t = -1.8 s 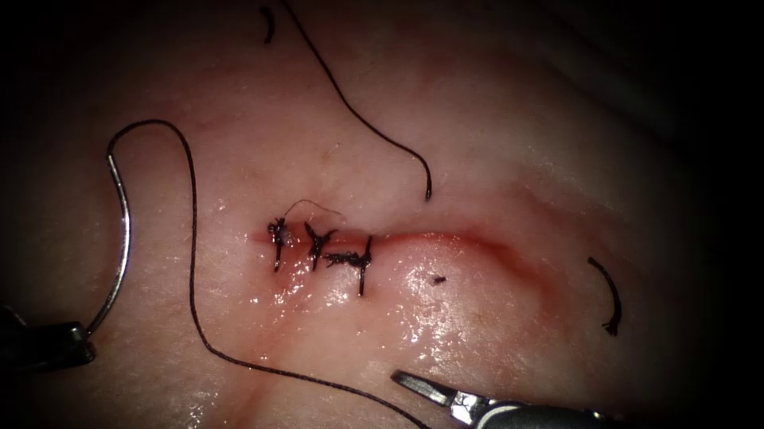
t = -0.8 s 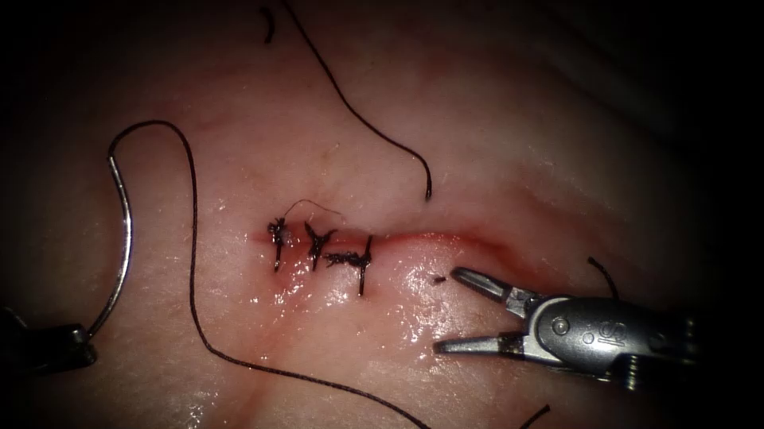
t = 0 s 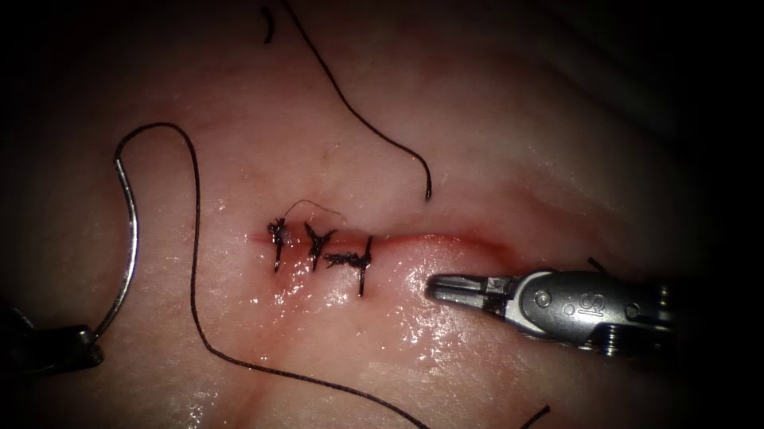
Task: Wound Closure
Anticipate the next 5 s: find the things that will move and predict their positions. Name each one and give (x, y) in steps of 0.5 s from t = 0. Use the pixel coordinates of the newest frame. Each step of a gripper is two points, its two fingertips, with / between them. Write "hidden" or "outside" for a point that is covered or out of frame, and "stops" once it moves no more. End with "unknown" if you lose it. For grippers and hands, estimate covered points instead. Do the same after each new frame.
curved suture needle: (125, 286) (128, 283) (131, 240) (141, 206) (140, 209) (137, 225) (133, 239) (131, 243) stops
long black suture thread: (276, 229) (289, 243) (291, 241) (292, 237) (291, 238) (290, 240) (290, 242) (290, 243) (288, 245) (288, 246) (291, 250)
left gripper: (90, 330)/(100, 355) (93, 327)/(104, 352) (110, 275)/(121, 294) (129, 233)/(139, 251) (130, 241)/(138, 259) (125, 256)/(134, 274) (121, 270)/(130, 288) (118, 276)/(127, 294) stops
right gripper: (430, 280)/(427, 293) (399, 392)/(398, 395) outside outside outside outside (544, 286)/(525, 387) (455, 232)/(444, 308) (433, 252)/(425, 301) (412, 317)/(409, 333) (392, 383)/(389, 402)

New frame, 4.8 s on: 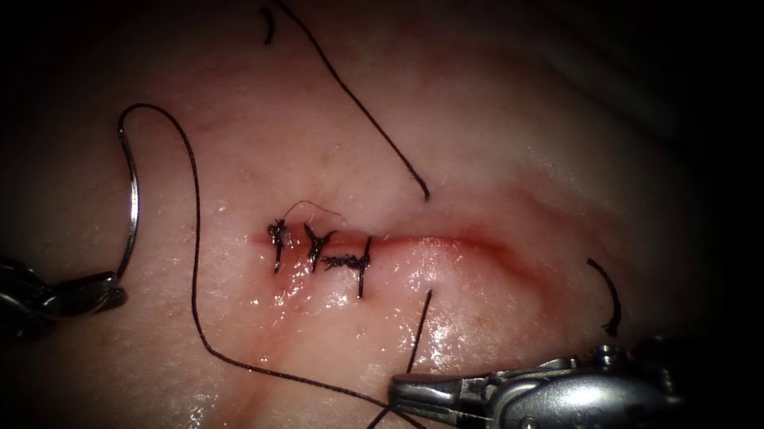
long black suture thread: (291, 245) (290, 257) (289, 269) (287, 275) (284, 281) stops
right gripper: (392, 383)/(389, 402) outside outside outside outside outside outside (544, 230)/(520, 316) (513, 139)/(488, 186) (482, 139)/(457, 173) (453, 157)/(429, 188)

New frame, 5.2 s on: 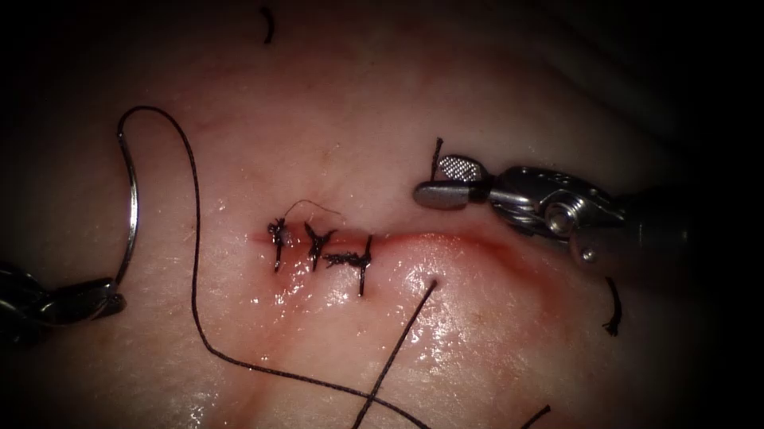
curved suture needle: (129, 249) (129, 249) (128, 250) (127, 250) (127, 249) (132, 238) (146, 209) (157, 189) (154, 233) (152, 248) (152, 250)
long black suture thread: (284, 282) (284, 282) (285, 280) (286, 278) (289, 276) (292, 272) (294, 266) (302, 264) (296, 273) stops
left gripper: (113, 282)/(124, 303) (113, 284)/(124, 303) (112, 284)/(123, 303) (111, 283)/(122, 303) (111, 283)/(122, 302) (117, 270)/(127, 289) (133, 238)/(142, 257) (147, 204)/(153, 224) (120, 188)/(132, 283) outside outside
right gripper: (439, 163)/(414, 193) (431, 173)/(403, 199) (423, 163)/(406, 178) (418, 152)/(409, 159) (423, 138)/(415, 145) (453, 142)/(443, 160) (520, 173)/(505, 218) (548, 218)/(532, 275) (551, 236)/(534, 296) (550, 236)/(530, 302) (552, 231)/(528, 303)

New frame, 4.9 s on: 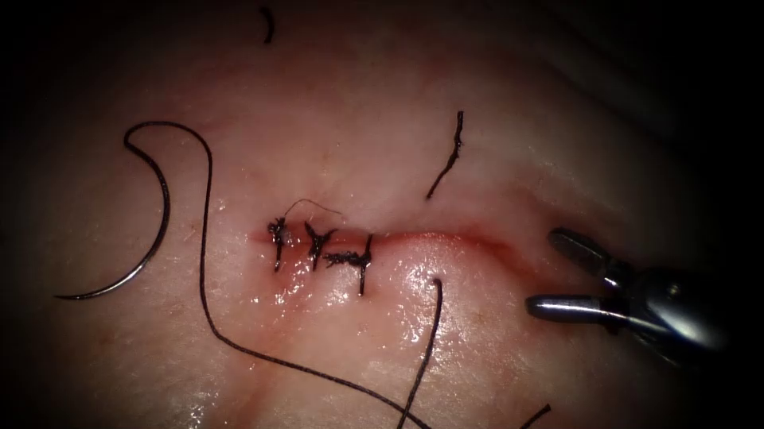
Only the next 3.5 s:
left gripper: outside outside outside (330, 309)/(336, 374) (395, 345)/(391, 403) (419, 381)/(410, 423) (434, 409)/(424, 427) (443, 418)/(438, 427)
right gripper: (550, 234)/(526, 305) (557, 220)/(532, 295) (563, 206)/(538, 284) (566, 203)/(541, 282) (565, 211)/(541, 289) (564, 213)/(540, 292) stops

